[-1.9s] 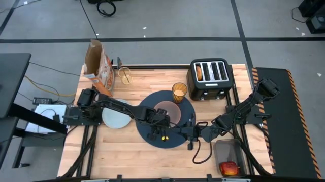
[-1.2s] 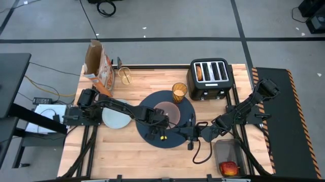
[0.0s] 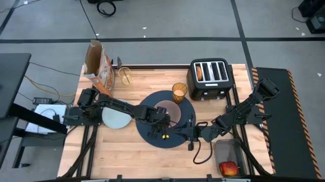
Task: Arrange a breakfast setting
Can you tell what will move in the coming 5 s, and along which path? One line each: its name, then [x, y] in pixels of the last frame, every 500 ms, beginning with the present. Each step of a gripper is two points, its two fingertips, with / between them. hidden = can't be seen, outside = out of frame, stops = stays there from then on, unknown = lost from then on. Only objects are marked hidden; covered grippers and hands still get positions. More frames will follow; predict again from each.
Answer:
orange cereal box: [100, 71] [100, 71] [100, 71] [100, 71] [100, 71] [100, 71] [100, 71] [100, 71] [100, 71] [103, 66] [106, 58]
left gripper: [155, 127]/[163, 116] [154, 128]/[162, 116] [154, 128]/[162, 117] [150, 128]/[158, 115] [129, 117]/[132, 101] [111, 99]/[106, 83] [109, 85]/[98, 73] [107, 80]/[94, 71] [106, 79]/[94, 72] [105, 73]/[95, 67] [105, 65]/[96, 59]
right gripper: [174, 132]/[174, 126] [174, 132]/[174, 126] [174, 132]/[174, 126] [174, 133]/[174, 126] [175, 132]/[175, 126] [174, 129]/[174, 124] [173, 128]/[173, 123] [172, 127]/[173, 122] [172, 127]/[173, 122] [171, 125]/[172, 119] [170, 121]/[171, 114]

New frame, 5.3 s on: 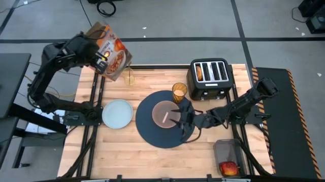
orange cereal box: [108, 53] [112, 49] [122, 65] [127, 77] [130, 82] [132, 86] [134, 87] [137, 85] [145, 79] [156, 72] [159, 74]
left gripper: [105, 61]/[96, 54] [101, 55]/[95, 49] [107, 70]/[103, 63] [111, 81]/[108, 73] [113, 85]/[111, 77] [116, 87]/[114, 78] [119, 85]/[117, 74] [114, 83]/[111, 69] [99, 83]/[97, 70] [114, 88]/[112, 75] [134, 98]/[134, 83]
right gripper: [169, 119]/[170, 110] [164, 106]/[170, 95] [159, 102]/[164, 88] [158, 102]/[162, 87] [157, 104]/[160, 90] [156, 105]/[158, 92] [155, 105]/[157, 94] [159, 102]/[160, 93] [168, 99]/[169, 89] [177, 94]/[178, 84] [180, 95]/[180, 86]

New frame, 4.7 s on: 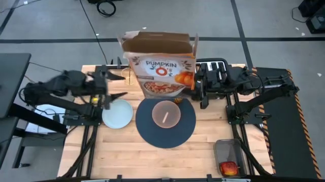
orange cereal box: [162, 68] [157, 77] [154, 81] [155, 82] [157, 81] [155, 80] [152, 78] [143, 74] [134, 68] [129, 65] [130, 64]
left gripper: [128, 93]/[126, 78] [138, 102]/[139, 86] [146, 103]/[146, 90] [147, 102]/[147, 92] [146, 101]/[147, 91] [147, 100]/[147, 90] [146, 98]/[147, 88] [144, 95]/[144, 85] [141, 92]/[139, 82] stops
right gripper: [181, 91]/[182, 82] [179, 98]/[179, 88] [177, 99]/[178, 90] [177, 99]/[177, 90] [176, 99]/[176, 90] [176, 98]/[177, 89] [177, 97]/[178, 85] [181, 95]/[182, 75] [178, 94]/[180, 76] [174, 93]/[177, 77] [170, 92]/[173, 78]

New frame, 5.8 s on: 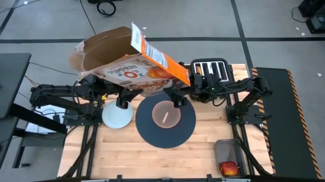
orange cereal box: [132, 63] [155, 73] [177, 83] [192, 91] [202, 96] [212, 90] [210, 89] [207, 82] [200, 65] [197, 54] [200, 60]
left gripper: [144, 90]/[141, 81] [145, 98]/[142, 87] [146, 106]/[144, 93] [146, 110]/[144, 97] [144, 112]/[143, 101] [145, 113]/[144, 102] [155, 112]/[154, 101] [161, 114]/[159, 102] [159, 119]/[158, 106] [159, 122]/[158, 109] [158, 123]/[157, 110]
right gripper: [163, 89]/[168, 80] [183, 95]/[187, 85] [203, 100]/[206, 91] [217, 103]/[219, 94] [226, 104]/[228, 96] [238, 100]/[239, 91] [236, 100]/[237, 91] [231, 97]/[233, 88] [222, 87]/[225, 79] [218, 78]/[222, 71] [221, 79]/[225, 72]

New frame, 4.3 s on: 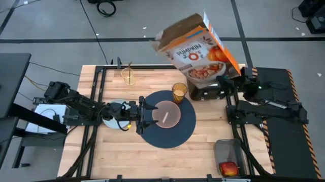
orange cereal box: [196, 52] [199, 58] [201, 64] [203, 72] [202, 86] [208, 110] [223, 134] [240, 145] [209, 126] [195, 107] [192, 99]
left gripper: [159, 121]/[158, 108] [158, 123]/[157, 110] [157, 124]/[156, 111] [154, 122]/[152, 109] [151, 116]/[148, 104] [151, 114]/[148, 103] [153, 114]/[150, 104] [158, 118]/[154, 108] [157, 122]/[154, 113] [155, 123]/[152, 113] [156, 118]/[152, 108]
right gripper: [216, 77]/[220, 70] [219, 79]/[224, 71] [223, 80]/[227, 73] [225, 85]/[229, 78] [226, 96]/[229, 88] [232, 106]/[230, 98] [242, 113]/[234, 107] [250, 115]/[239, 113] [231, 112]/[225, 105] [219, 108]/[219, 99] [215, 105]/[217, 96]

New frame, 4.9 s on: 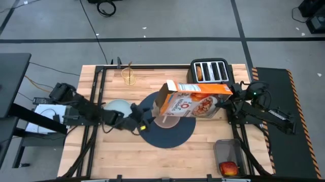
orange cereal box: [192, 100] [192, 96] [192, 92] [193, 88] [193, 87] [193, 88] [194, 95] [194, 99] [192, 101] [187, 103] [181, 104]
pink bowl: [167, 114] [167, 114] [167, 114] [167, 114] [166, 114] [161, 119] [154, 115] [153, 112] stops
left gripper: [156, 117]/[151, 108] [156, 119]/[155, 109] [154, 120]/[157, 111] [152, 121]/[157, 114] [153, 119]/[156, 117] [150, 119]/[152, 117] [144, 112]/[146, 110] [142, 110]/[146, 106] [141, 112]/[147, 105] [139, 114]/[145, 107] [138, 117]/[143, 110]
right gripper: [215, 105]/[217, 97] [214, 102]/[216, 94] [215, 100]/[218, 92] [216, 98]/[220, 90] [217, 98]/[220, 89] [217, 98]/[220, 90] [217, 102]/[220, 93] [217, 104]/[219, 95] [215, 105]/[216, 97] [209, 106]/[210, 97] [203, 106]/[203, 98]

